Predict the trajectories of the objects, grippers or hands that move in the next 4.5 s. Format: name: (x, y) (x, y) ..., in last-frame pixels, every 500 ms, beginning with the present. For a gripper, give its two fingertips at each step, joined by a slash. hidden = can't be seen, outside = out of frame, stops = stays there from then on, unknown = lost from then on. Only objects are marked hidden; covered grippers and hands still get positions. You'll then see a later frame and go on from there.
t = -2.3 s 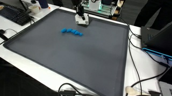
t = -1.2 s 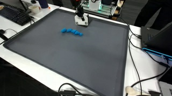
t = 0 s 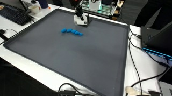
gripper: (83, 20)/(83, 20) (83, 20)/(83, 20) (83, 20)/(83, 20) (83, 19)/(83, 20) (83, 19)/(83, 20) (85, 18)/(83, 21) (84, 14)/(82, 19) (82, 7)/(82, 11) (80, 1)/(85, 3) outside/(85, 1)

